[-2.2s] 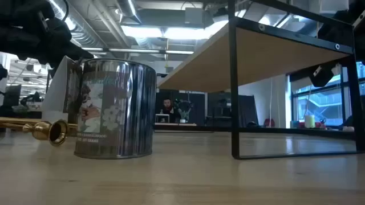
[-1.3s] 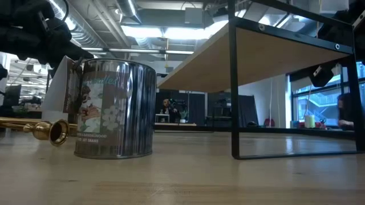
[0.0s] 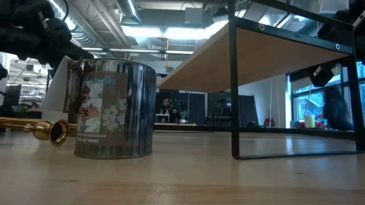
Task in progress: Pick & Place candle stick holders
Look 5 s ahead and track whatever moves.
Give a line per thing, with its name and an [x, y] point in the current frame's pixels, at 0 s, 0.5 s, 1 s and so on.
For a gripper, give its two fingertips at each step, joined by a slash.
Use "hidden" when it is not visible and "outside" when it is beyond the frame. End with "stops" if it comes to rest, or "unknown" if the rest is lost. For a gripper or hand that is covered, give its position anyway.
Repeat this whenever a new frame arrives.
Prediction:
robot's left gripper: [93, 58]/[93, 58] [93, 58]/[93, 58] [93, 58]/[93, 58] [93, 59]/[93, 58] [100, 44]/[100, 44] [96, 38]/[96, 38] [98, 34]/[98, 34] [98, 35]/[98, 35] [99, 35]/[99, 35] [100, 40]/[100, 40] [100, 40]/[100, 39]
robot's right gripper: [295, 50]/[295, 51] [295, 50]/[295, 51] [295, 50]/[295, 51] [288, 55]/[288, 55] [285, 36]/[285, 36] [300, 5]/[300, 5] outside outside outside [315, 16]/[315, 17] [319, 60]/[320, 60]

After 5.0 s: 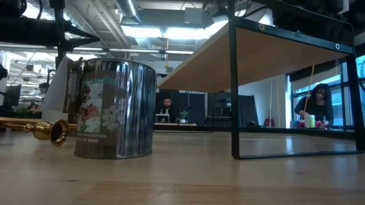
wooden shelf with black metal frame: [258, 77] [252, 77] [241, 76] [236, 76] [230, 76] [225, 76] [224, 76] [218, 77] stops
silver candle tin with paper tag: [115, 109] [115, 109] [115, 109] [115, 109] [109, 109] [103, 108] [100, 108] [90, 108] stops
robot's left gripper: [100, 40]/[100, 39] [100, 39]/[100, 39] [105, 53]/[105, 53] [133, 68]/[133, 68] [161, 75]/[161, 75] [147, 73]/[147, 73] [154, 86]/[154, 86] [163, 86]/[163, 86] [147, 47]/[147, 47] outside outside
robot's right gripper: [319, 60]/[320, 60] [292, 75]/[293, 75] [284, 70]/[285, 71] [281, 68]/[282, 68] [278, 63]/[279, 63] [274, 61]/[275, 62] [274, 61]/[275, 62] [272, 59]/[273, 59] [286, 38]/[286, 38] outside outside

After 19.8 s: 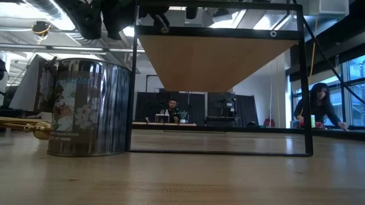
gold candlestick holder: hidden hidden hidden hidden [201, 18] [212, 15] [224, 13] [234, 11] [237, 15] [227, 22] [220, 29]
robot's left gripper: outside outside outside [164, 6]/outside [163, 10]/outside [164, 14]/[157, 1] [167, 18]/[160, 6] [178, 24]/[175, 12] [184, 30]/[184, 18] stops
robot's right gripper: outside outside outside [171, 7]/[171, 8] [192, 9]/[192, 10] [197, 9]/[198, 10] outside outside [230, 2]/[230, 3] [217, 23]/[217, 24] [213, 40]/[213, 41]

